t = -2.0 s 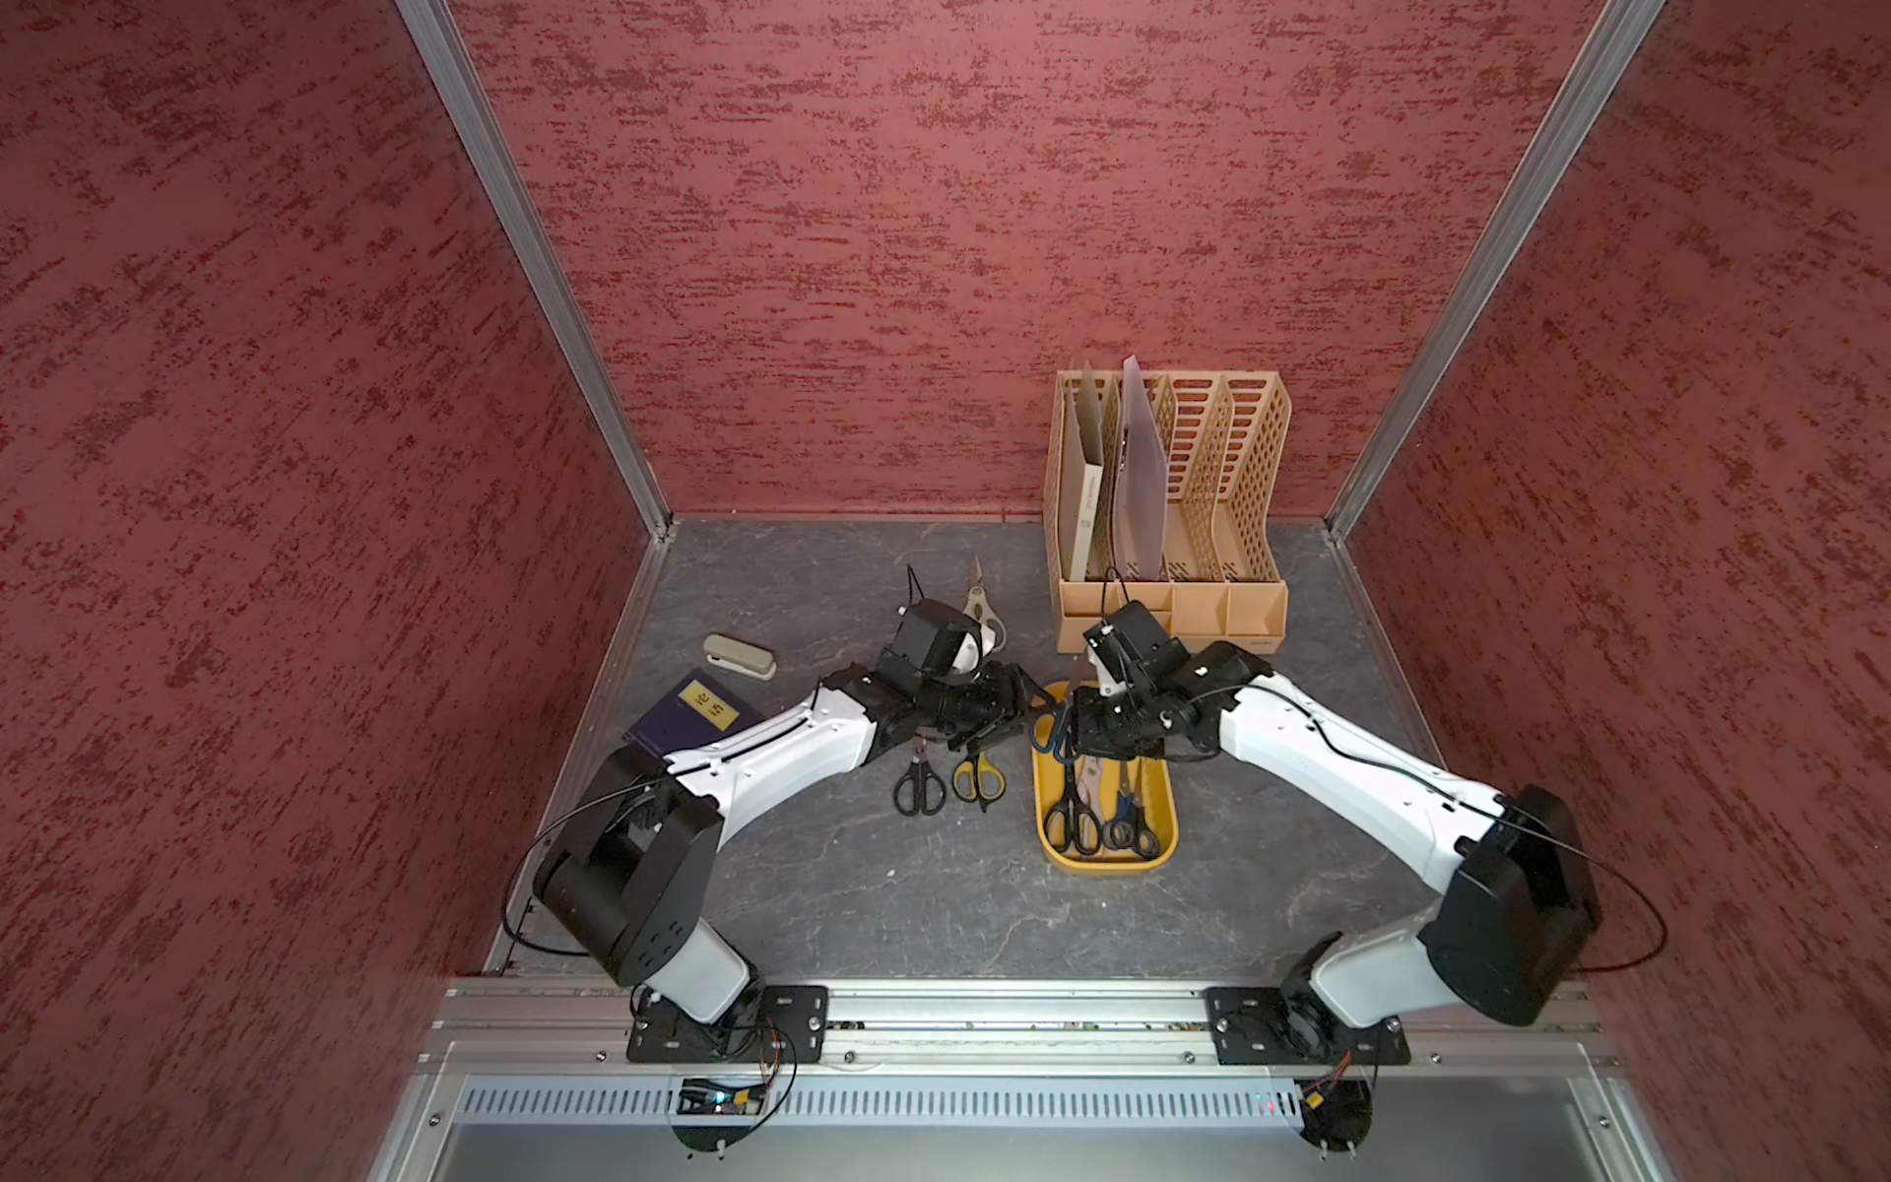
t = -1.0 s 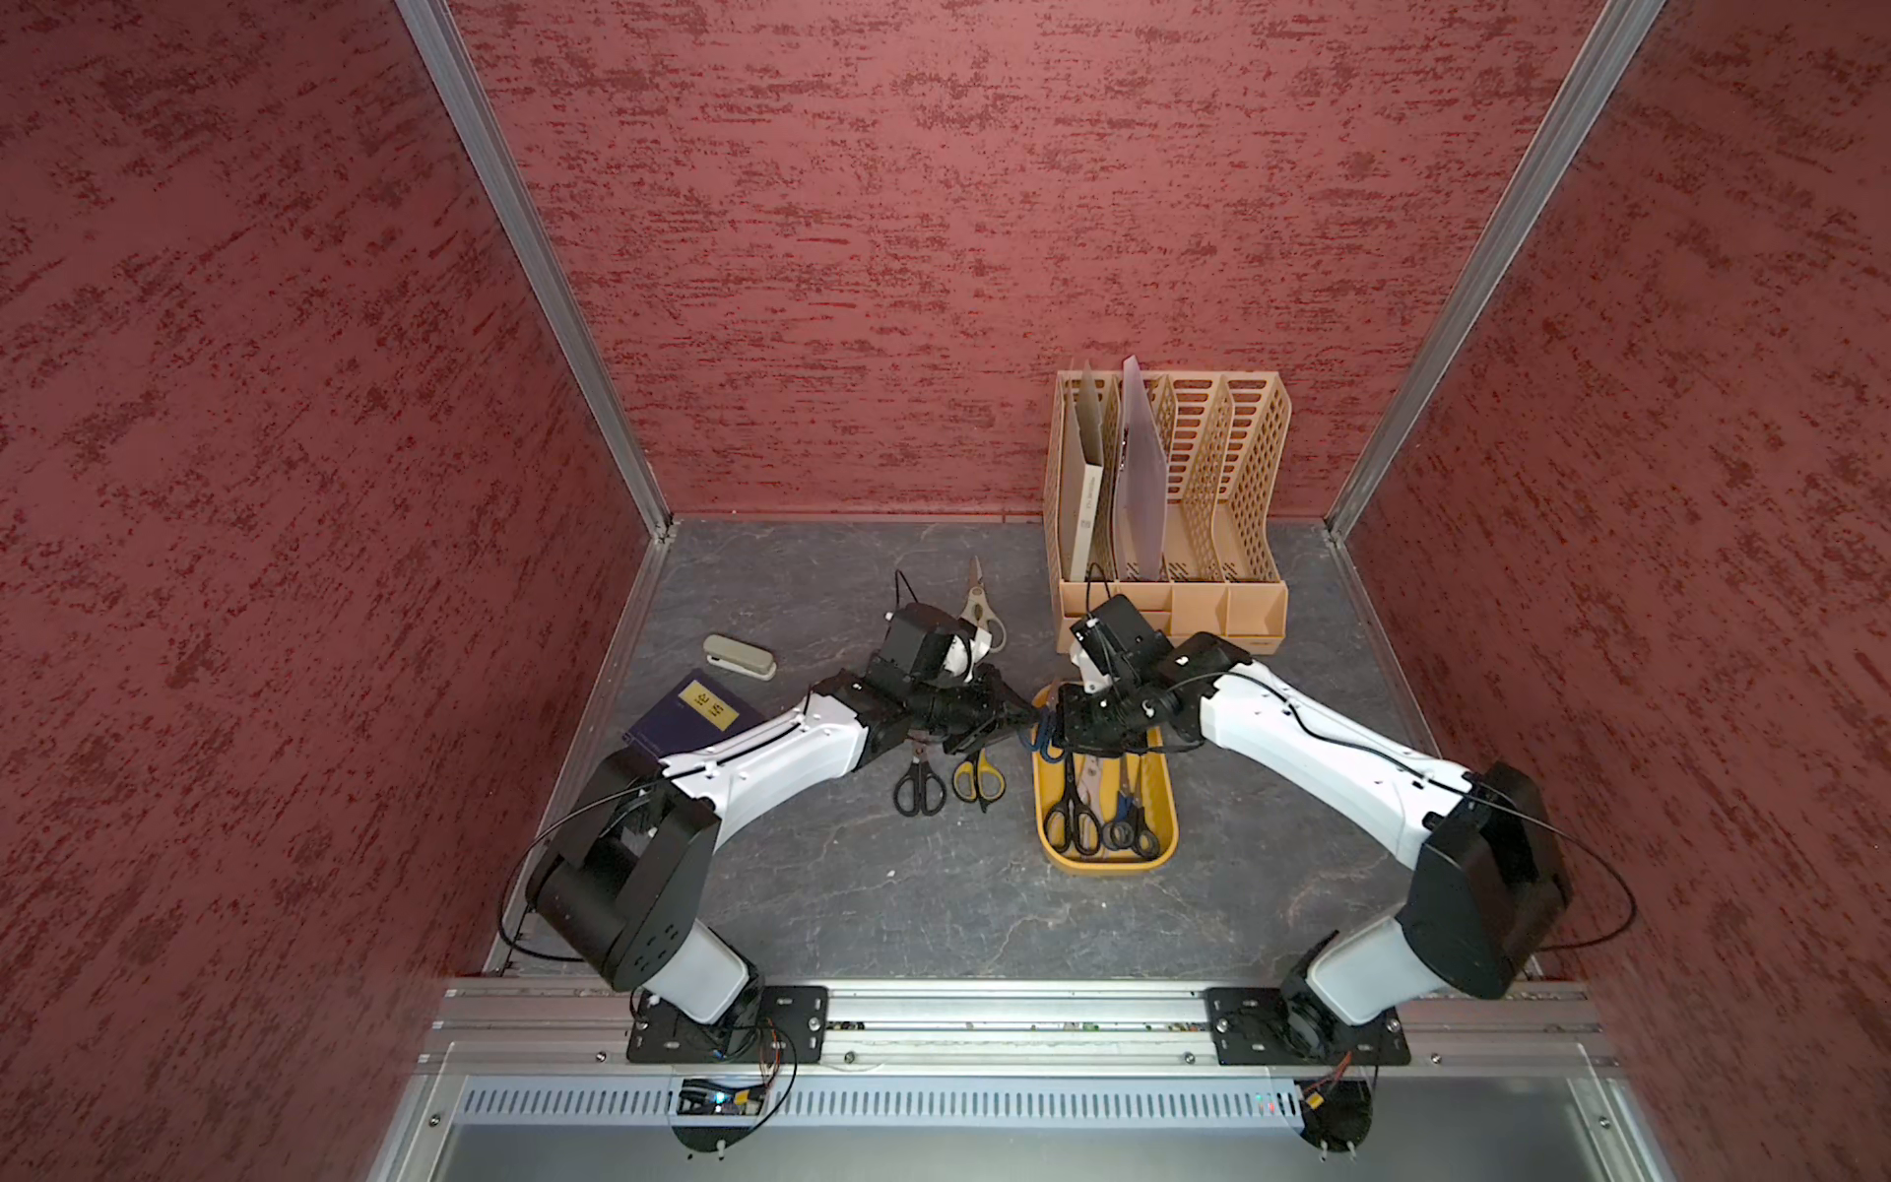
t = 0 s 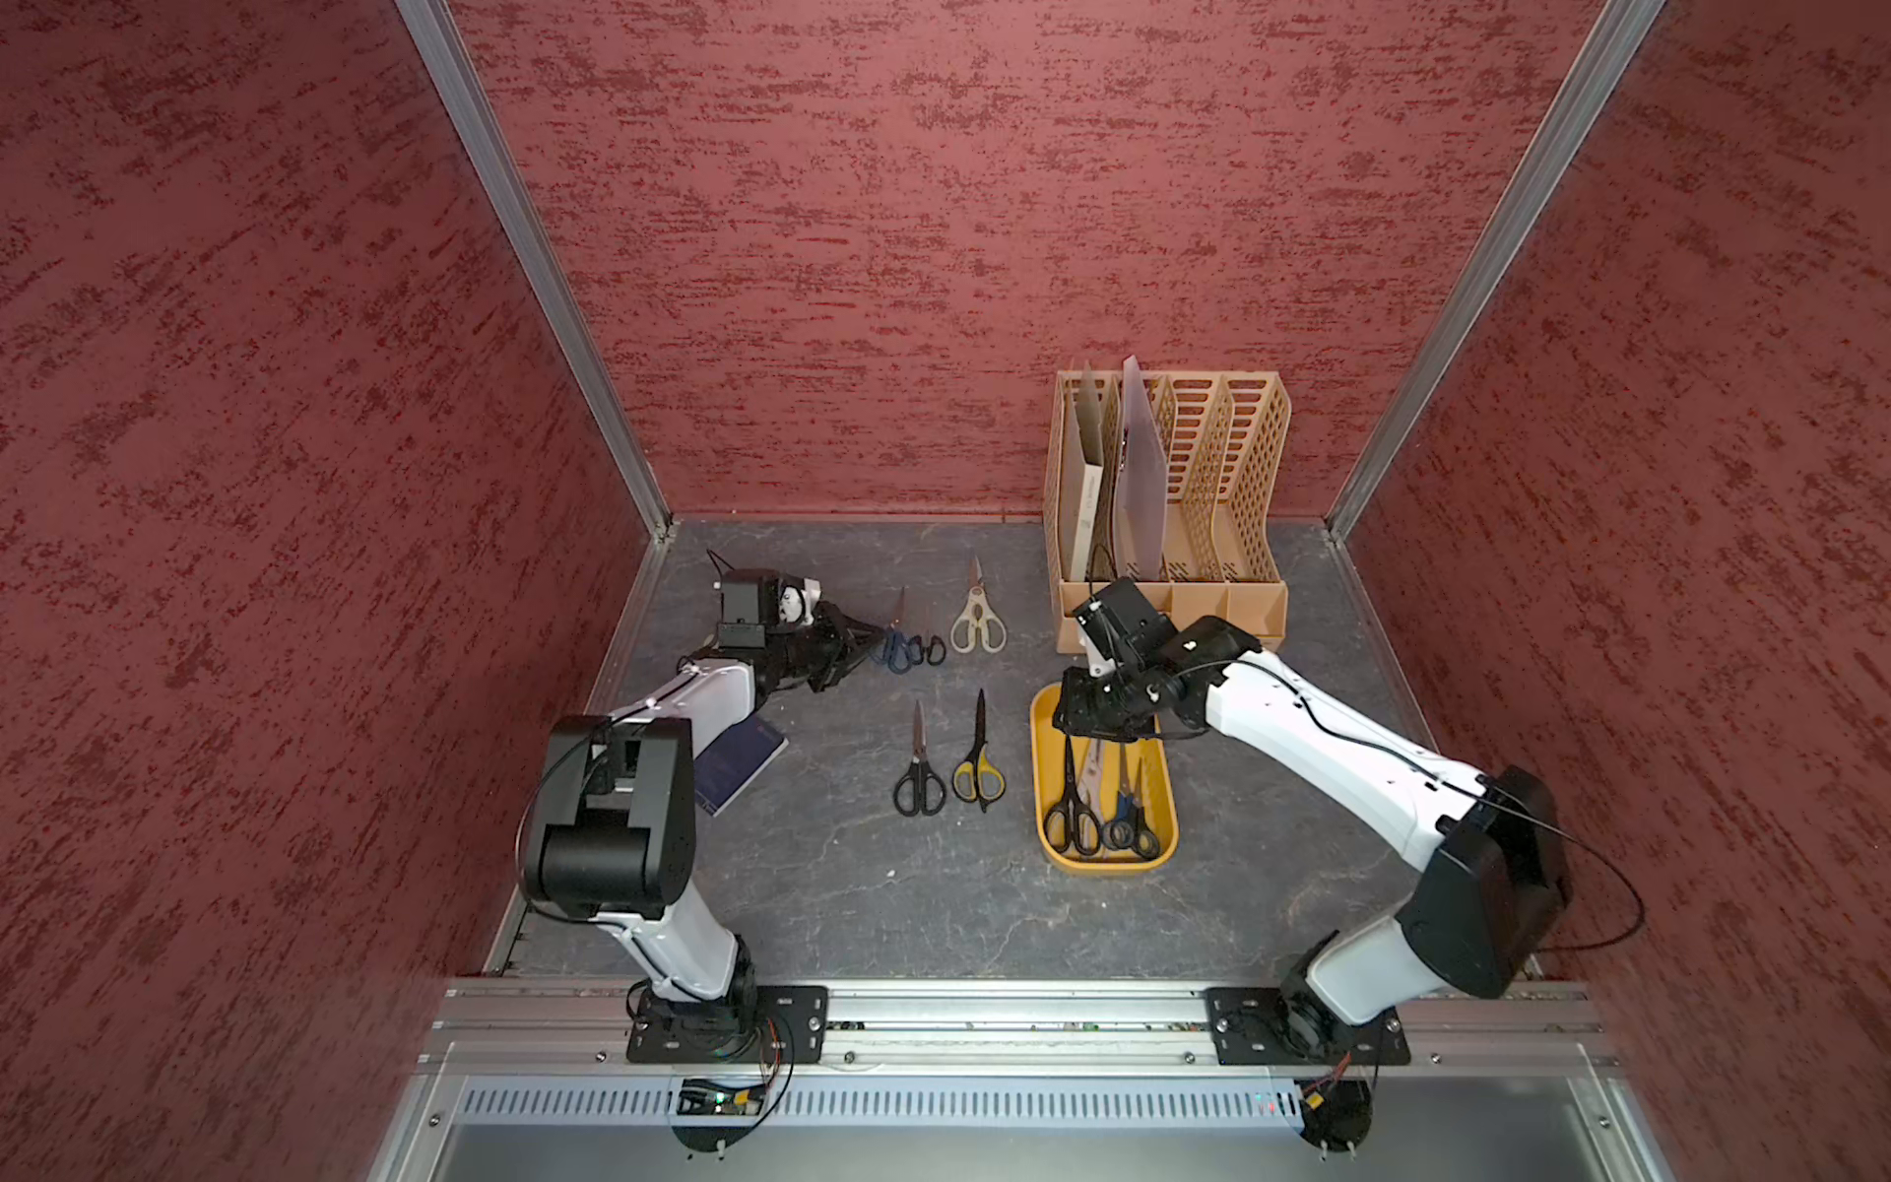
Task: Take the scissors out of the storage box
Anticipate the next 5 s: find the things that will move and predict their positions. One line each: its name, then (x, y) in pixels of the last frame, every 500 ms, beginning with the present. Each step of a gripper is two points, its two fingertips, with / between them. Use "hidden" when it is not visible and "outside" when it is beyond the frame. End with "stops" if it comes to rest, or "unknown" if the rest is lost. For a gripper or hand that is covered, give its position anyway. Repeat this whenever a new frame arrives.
large black scissors: (1070, 804) (1070, 804) (1070, 804) (1070, 804) (1070, 804) (1070, 804) (1071, 796) (1070, 773) (1065, 747) stops
robot's left gripper: (883, 639)/(886, 633) (879, 630)/(882, 625) (867, 628)/(873, 621) (849, 654)/(874, 627) (832, 649)/(870, 620) (890, 697)/(937, 673) (885, 744)/(934, 718) (912, 760)/(960, 736) (991, 756)/(1018, 735) (1028, 748)/(1041, 737) (1040, 749)/(1044, 745)
robot's right gripper: (1057, 720)/(1083, 724) (1074, 738)/(1101, 741) (1090, 746)/(1117, 749) (1091, 746)/(1118, 750) (1108, 802)/(1134, 805) (1091, 816)/(1112, 816) (1087, 818)/(1098, 818) (1101, 807)/(1105, 806) (1092, 776)/(1096, 777) (1072, 767)/(1076, 767) (1070, 766)/(1076, 767)

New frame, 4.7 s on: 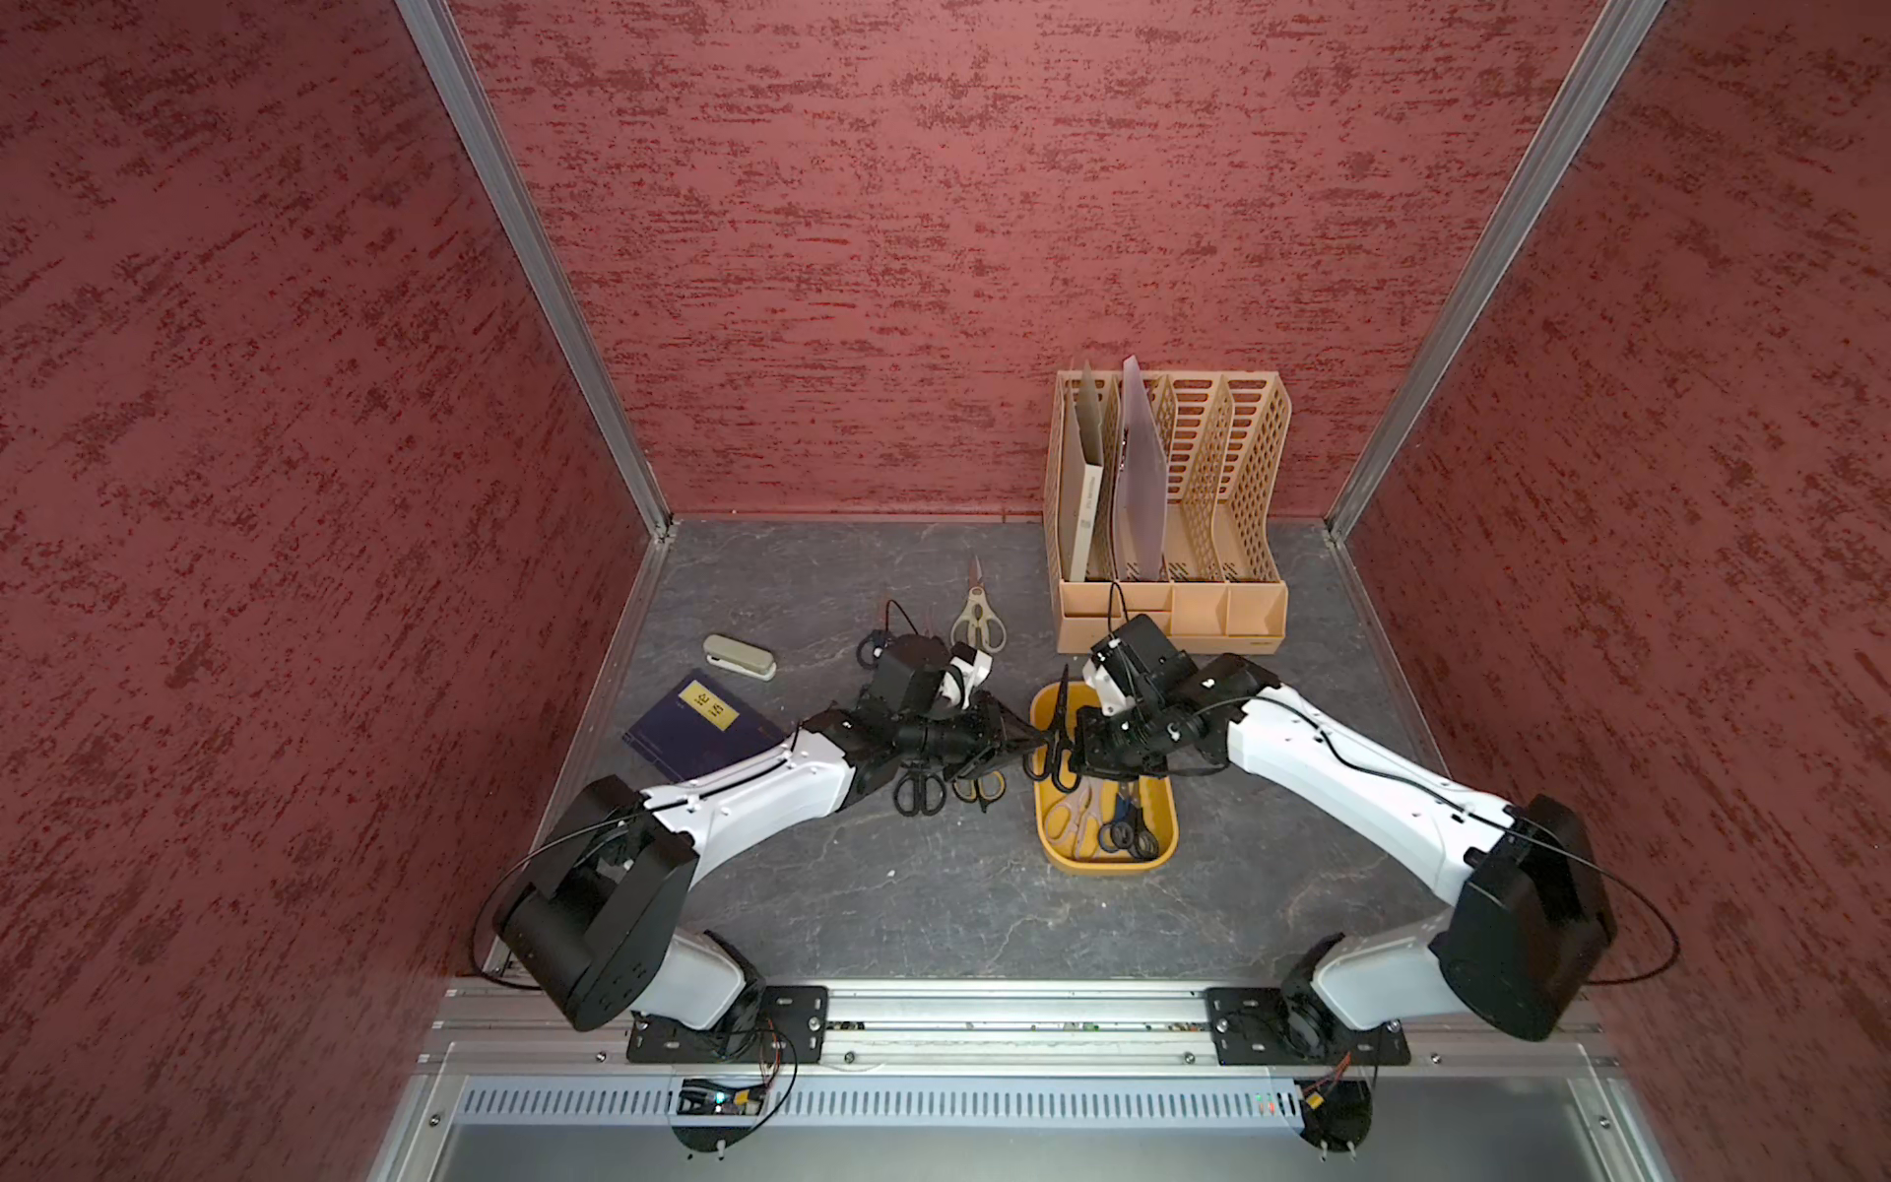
large black scissors: (1058, 736) (1037, 730) (957, 709) (875, 783) (862, 783) (845, 783) (845, 783) (845, 783) (846, 781) (853, 771) (857, 758)
robot's left gripper: (1035, 748)/(1044, 741) (1039, 747)/(1043, 743) (944, 726)/(949, 722) (864, 787)/(871, 781) (856, 782)/(863, 777) (857, 798)/(868, 789) (824, 788)/(849, 771) (813, 825)/(850, 813) (837, 812)/(862, 806) (850, 792)/(868, 788) (841, 768)/(883, 761)
robot's right gripper: (1071, 767)/(1075, 767) (1061, 758)/(1081, 761) (1056, 736)/(1081, 738) (1041, 735)/(1066, 735) (1041, 737)/(1065, 737) (1043, 741)/(1067, 741) (1046, 743)/(1070, 743) (1047, 744)/(1070, 744) (1059, 746)/(1084, 746) (1080, 760)/(1105, 760) (1072, 761)/(1104, 763)

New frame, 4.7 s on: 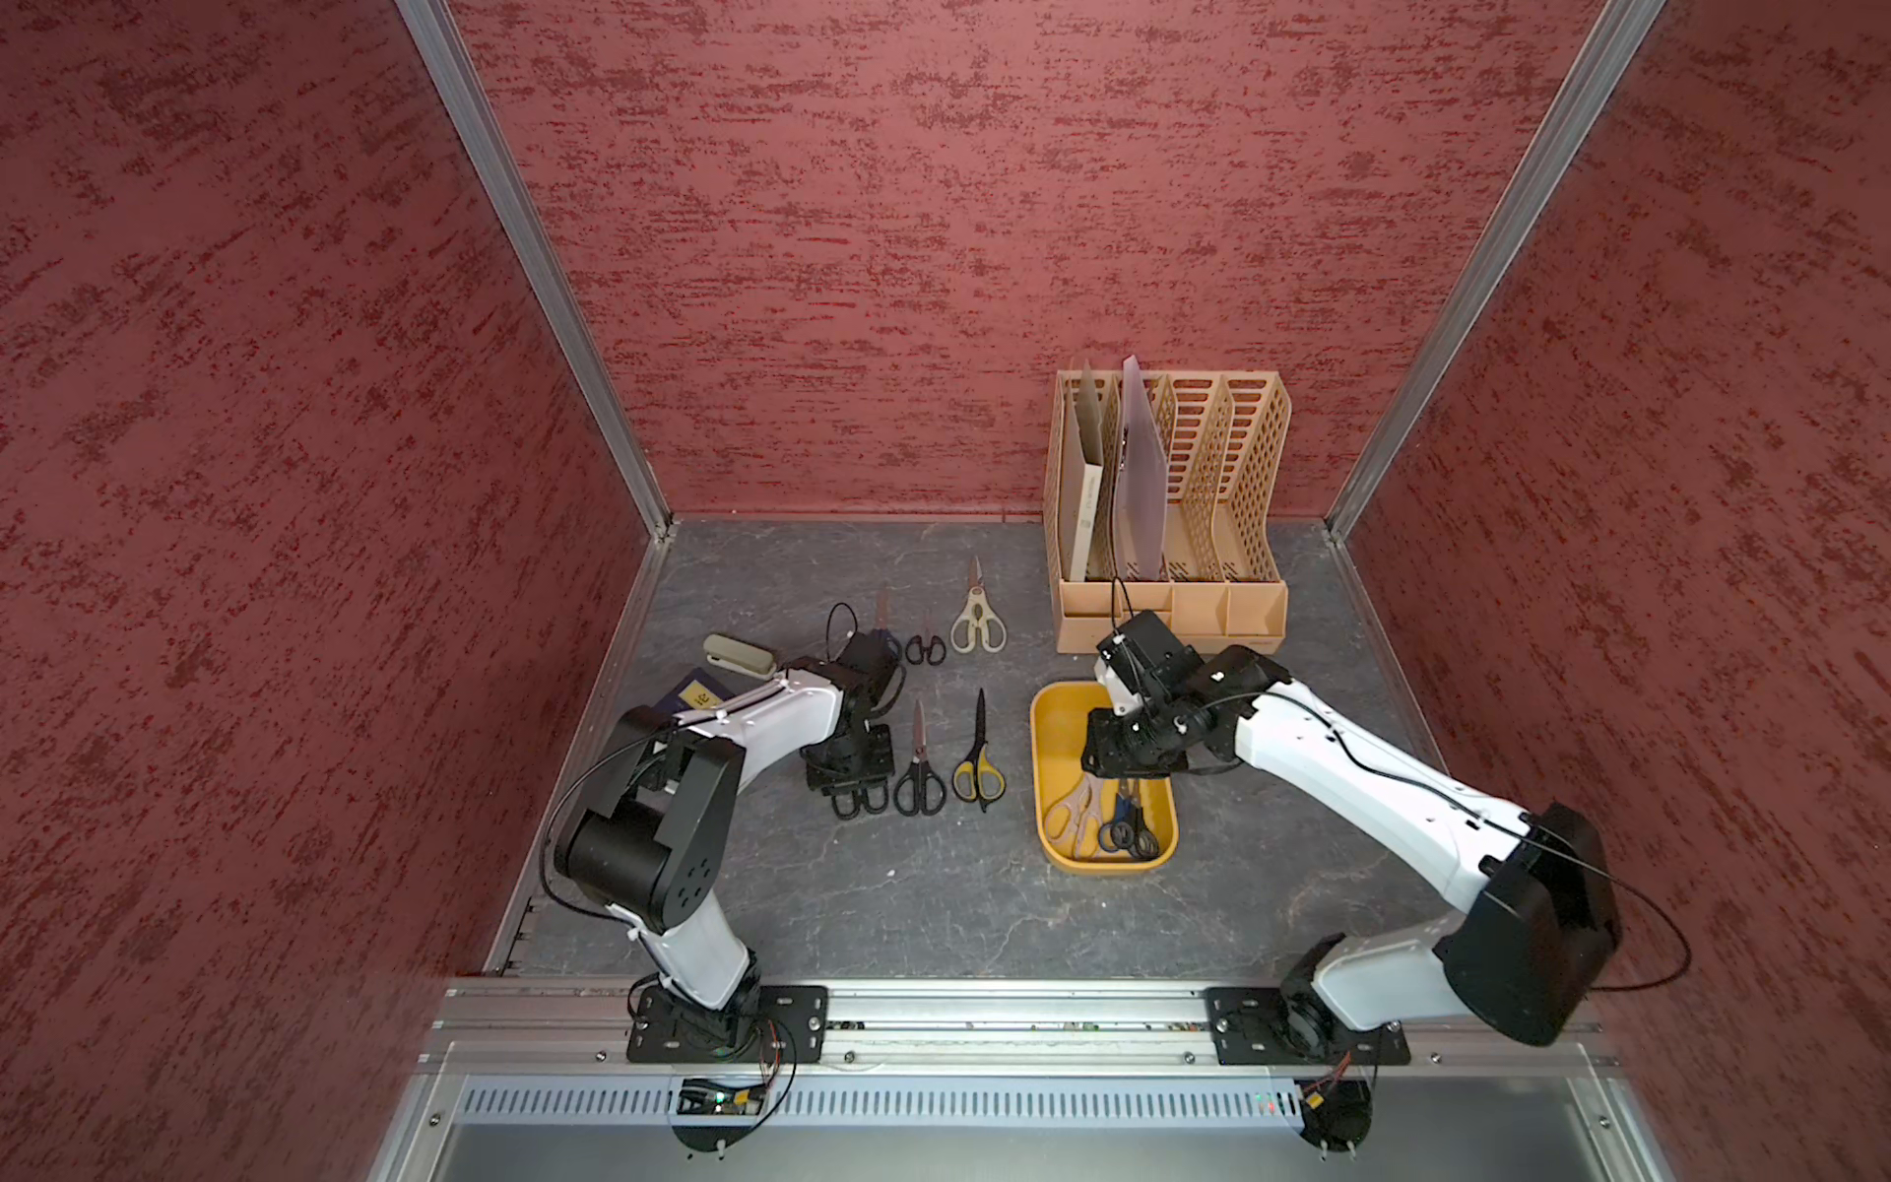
yellow storage box: (1105, 777) (1105, 777) (1117, 775) (1152, 773) (1233, 769) stops
pale pink scissors: (1084, 798) (1084, 798) (1095, 796) (1128, 794) (1207, 790) stops
small black-handled scissors: (1126, 816) (1126, 816) (1136, 812) (1170, 809) (1249, 805) stops
small blue scissors: (1132, 819) (1132, 819) (1145, 813) (1182, 809) (1261, 805) (1272, 801) (1266, 803) stops
robot's left gripper: (849, 789)/(874, 784) (839, 730)/(883, 721) (835, 742)/(878, 724) (847, 743)/(888, 723) (869, 737)/(910, 719) (891, 727)/(931, 709) (901, 722)/(940, 704) (909, 697)/(948, 678) stops
robot's right gripper: (1084, 764)/(1111, 764) (1050, 759)/(1083, 761) (1030, 758)/(1046, 758) (1080, 762)/(1084, 762) (1168, 749)/(1172, 749) (1189, 735)/(1208, 738) (1198, 783)/(1216, 791) (1179, 795)/(1202, 808) (1189, 777)/(1204, 784) (1175, 778)/(1192, 791) (1182, 796)/(1194, 808)

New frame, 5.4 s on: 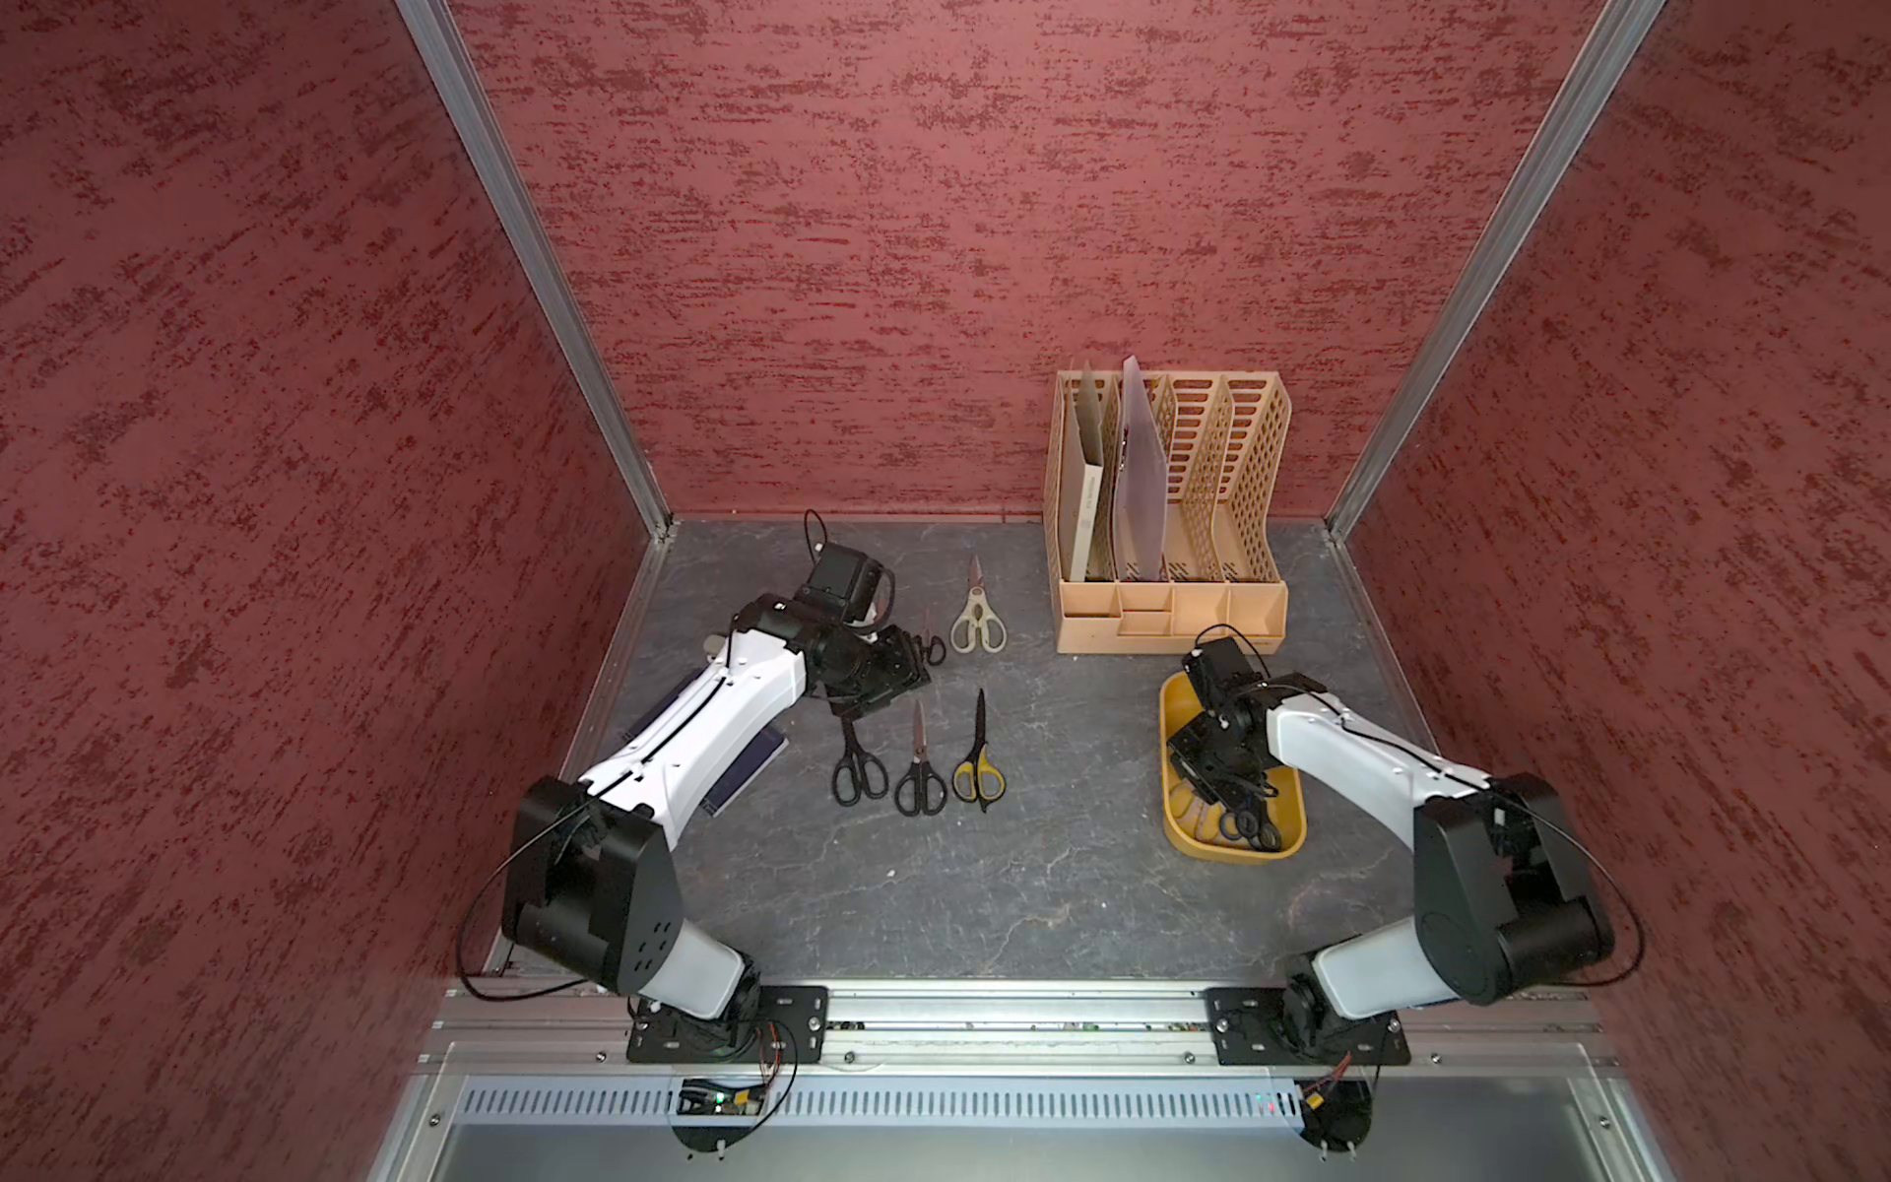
yellow storage box: (1232, 768) (1223, 761) (1214, 754) (1214, 737) stops
pale pink scissors: (1209, 789) (1209, 786) (1209, 783) (1206, 739) (1158, 722) (1083, 739) (1062, 741) stops
small black-handled scissors: (1247, 807) (1245, 796) (1244, 786) (1240, 766) stops
small blue scissors: (1256, 807) (1253, 796) (1250, 786) (1244, 764) (1241, 754) (1241, 754) hidden hidden (1241, 754) stops
robot's left gripper: (889, 700)/(928, 679) (886, 704)/(924, 683) (884, 702)/(922, 681) (873, 688)/(909, 665) (865, 679)/(898, 655) (844, 690)/(875, 663) (838, 709)/(870, 681) (839, 709)/(871, 681) (848, 693)/(880, 666) (877, 682)/(911, 658) (868, 694)/(903, 669)
robot's right gripper: (1184, 776)/(1196, 789) (1172, 782)/(1185, 796) (1179, 786)/(1182, 789) (1178, 725)/(1181, 728) (1153, 709)/(1156, 712) (1051, 756)/(1055, 758) (1028, 754)/(1032, 756) (1021, 754)/(1035, 763) (1041, 674)/(1078, 675) (1105, 710)/(1145, 704) (1146, 718)/(1166, 716)

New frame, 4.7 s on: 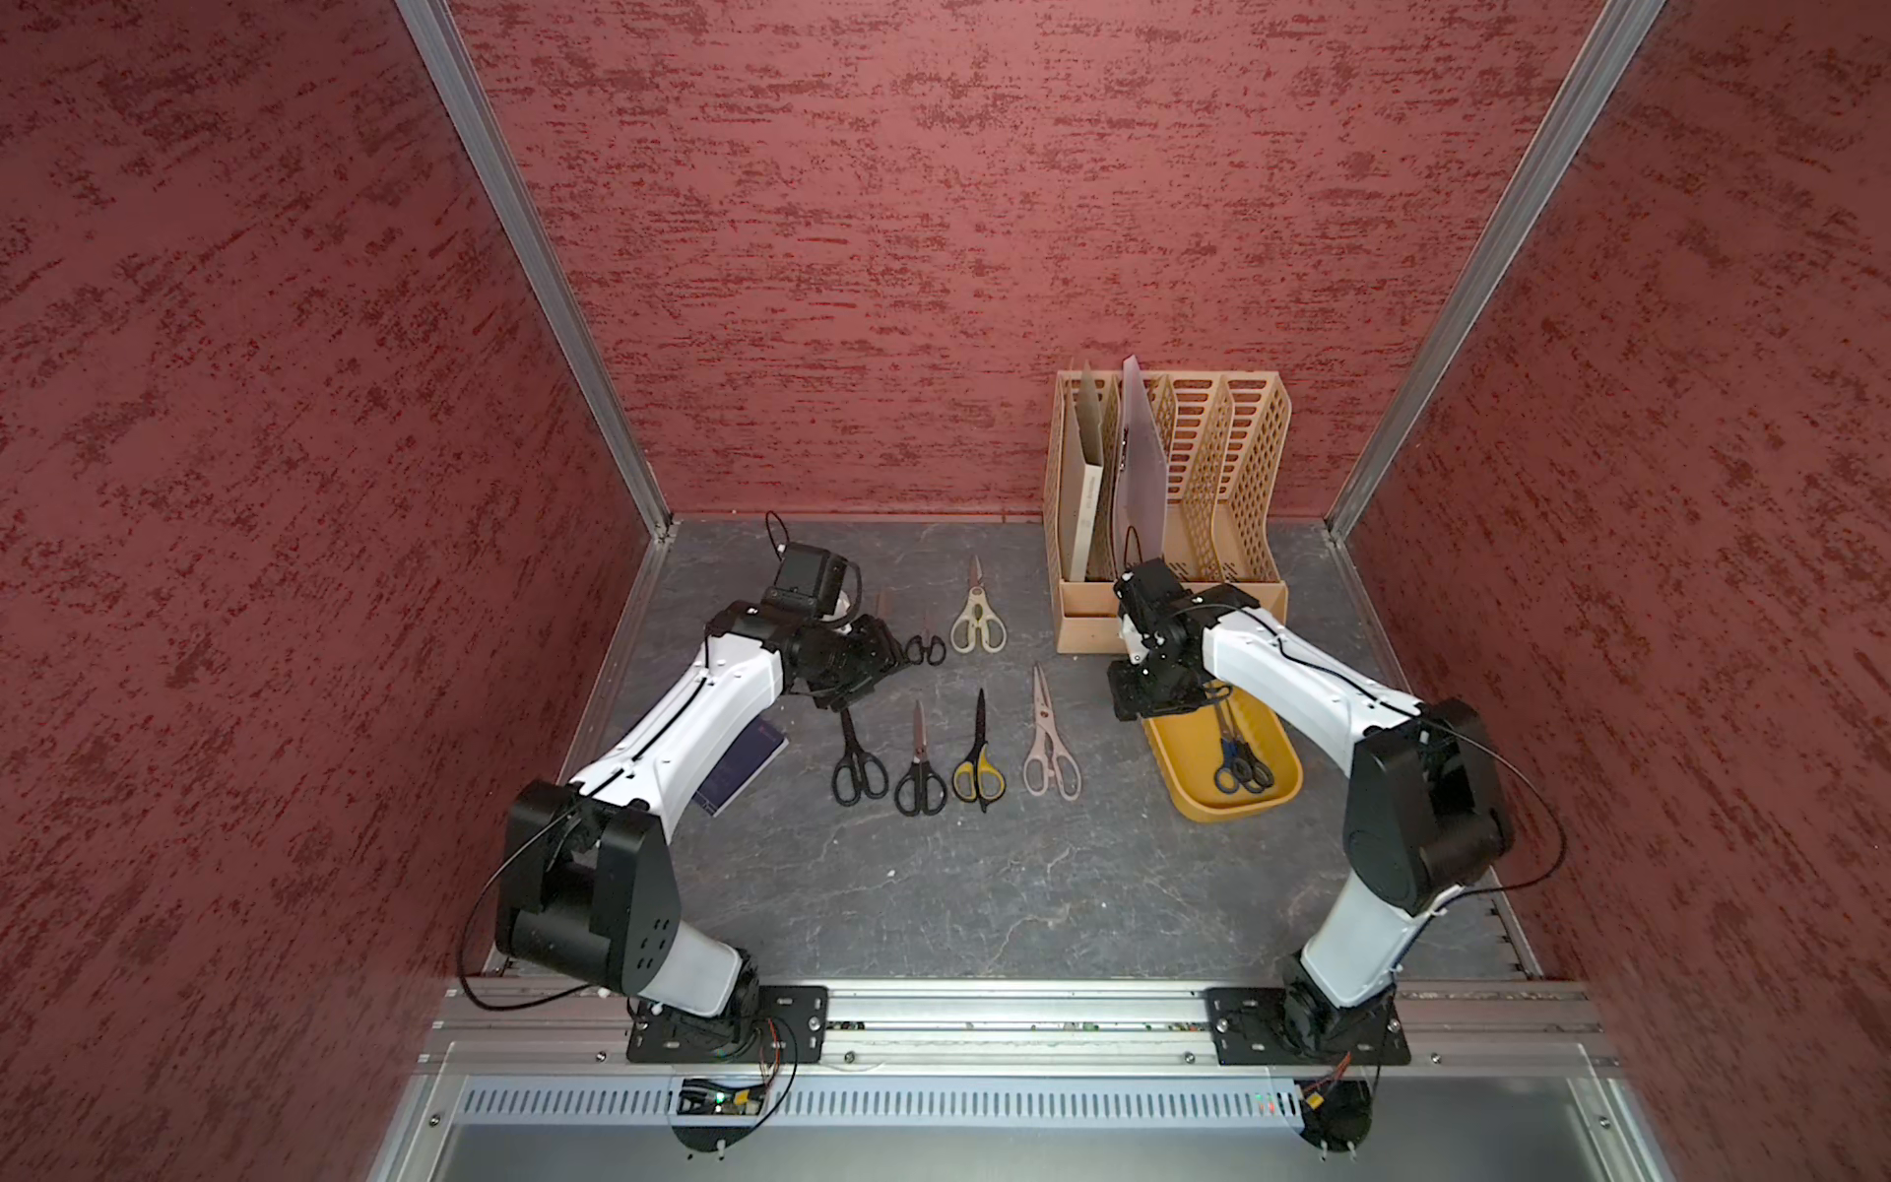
yellow storage box: (1214, 730) (1235, 730) (1254, 732) (1273, 735) (1279, 736) stops
small black-handled scissors: (1238, 756) (1253, 759) (1269, 763) (1286, 767) (1291, 768) (1291, 768) (1294, 768) (1284, 732) (1198, 729) (1127, 745) (1117, 751)
small blue scissors: (1241, 754) (1259, 756) (1274, 762) (1289, 767) stops
robot's left gripper: (874, 686)/(909, 663) (869, 694)/(904, 670) (880, 688)/(914, 664) (897, 690)/(931, 668) (896, 692)/(930, 670) (892, 698)/(926, 676) (892, 697)/(926, 675) (887, 690)/(919, 666) (873, 681)/(904, 656) (831, 687)/(862, 659) (809, 703)/(841, 673)
robot's right gripper: (1120, 712)/(1155, 707) (1164, 727)/(1176, 727) (1211, 710)/(1244, 719) (1264, 754)/(1292, 769) (1270, 767)/(1292, 780) (1272, 765)/(1289, 775) (1280, 780)/(1283, 781) (1289, 735)/(1292, 737) (1156, 740)/(1159, 741) (1097, 767)/(1100, 768) (1093, 769)/(1102, 771)

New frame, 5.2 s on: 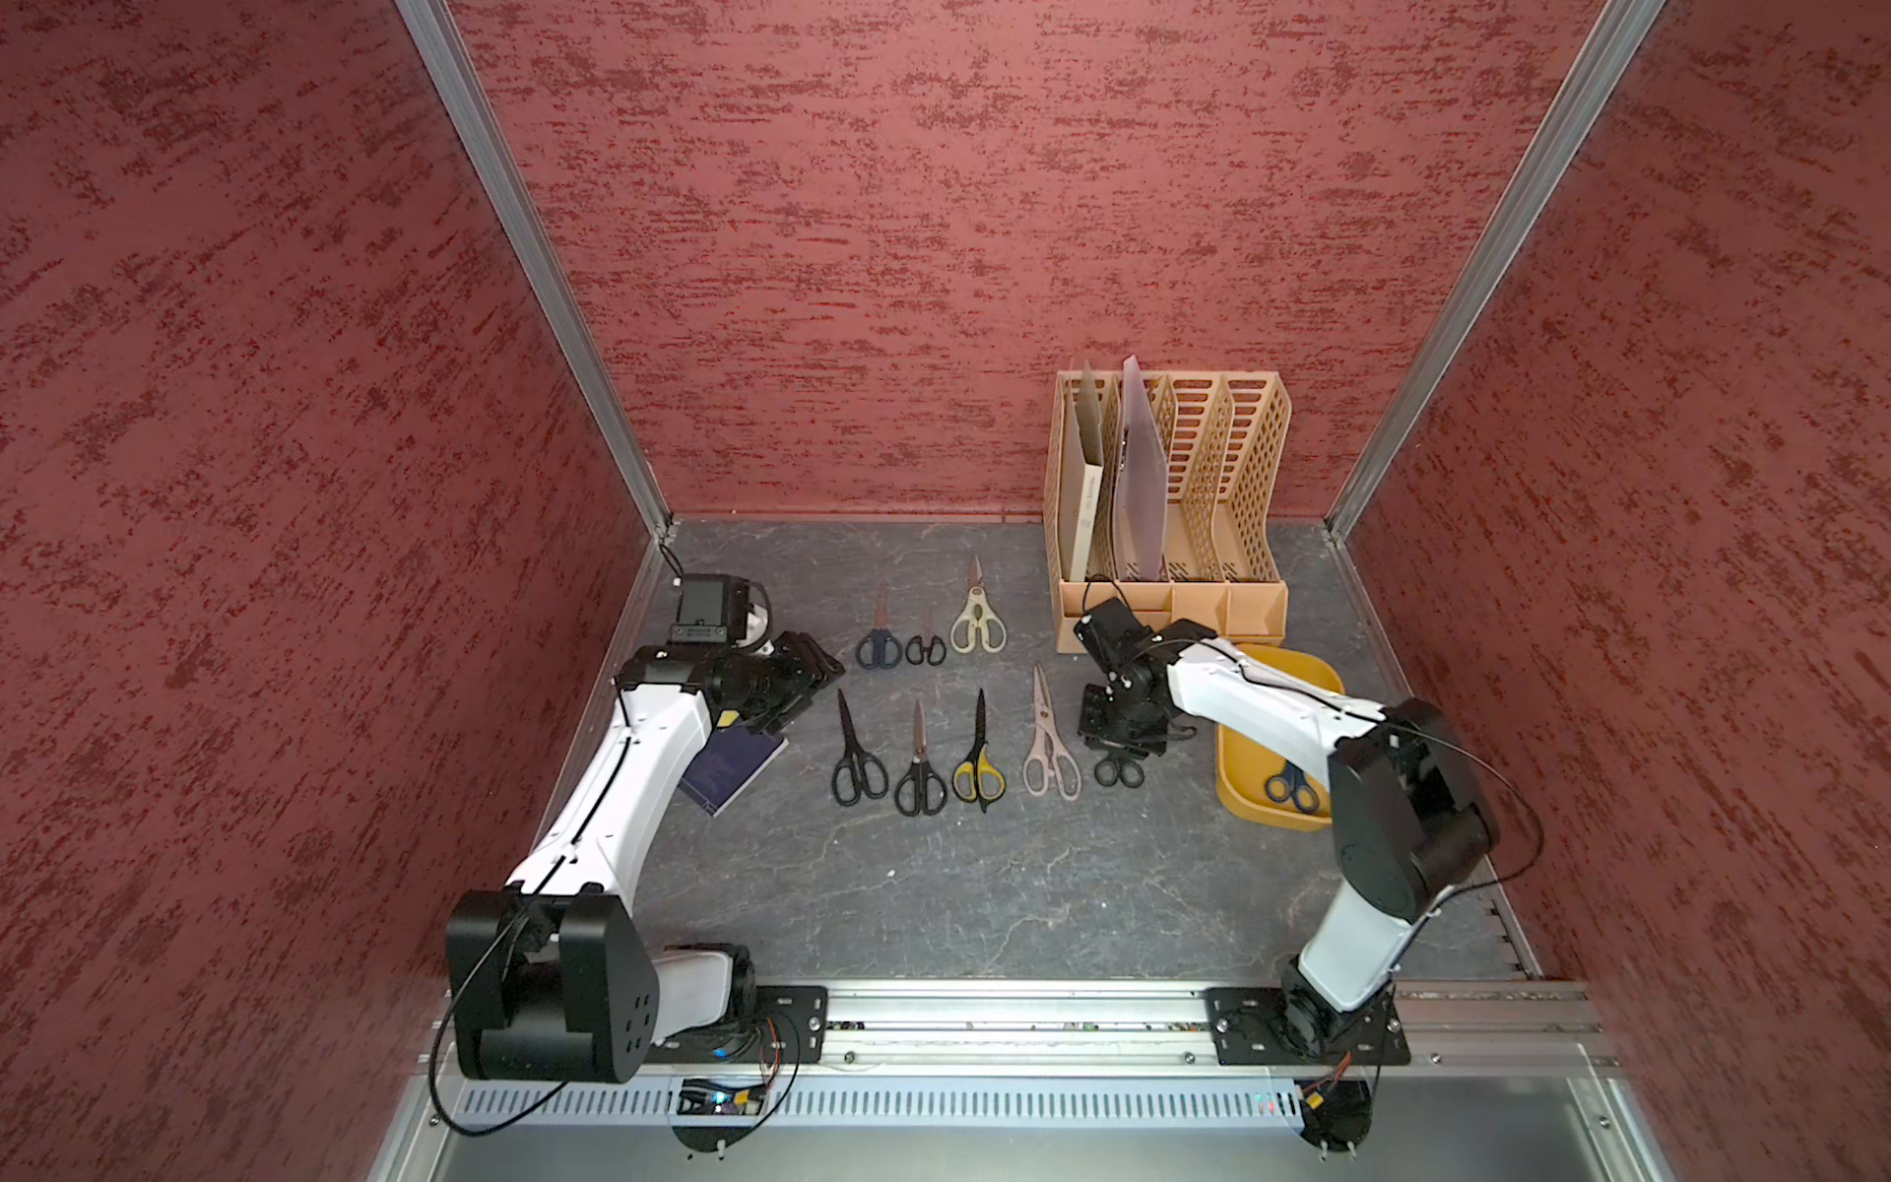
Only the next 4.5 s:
small blue scissors: (1294, 768) (1294, 768) (1294, 768) (1293, 767) (1279, 751) (1279, 751) (1279, 745) (1285, 697) (1179, 724) (1174, 742)
robot's left gripper: (811, 699)/(842, 670) (866, 704)/(899, 681) (878, 704)/(913, 682) (877, 699)/(912, 676) (880, 694)/(914, 671) (884, 689)/(919, 666) (875, 685)/(911, 662) (877, 674)/(911, 650) (871, 689)/(905, 665) (852, 701)/(887, 676)
robot's right gripper: (1092, 745)/(1112, 750) (1219, 699)/(1246, 709) (1272, 773)/(1296, 784) (1259, 777)/(1279, 786) (1246, 750)/(1263, 759) (1244, 756)/(1258, 764) (1249, 761)/(1252, 763) (1261, 712)/(1265, 714) (1152, 744)/(1155, 746) (1154, 768)/(1157, 769)

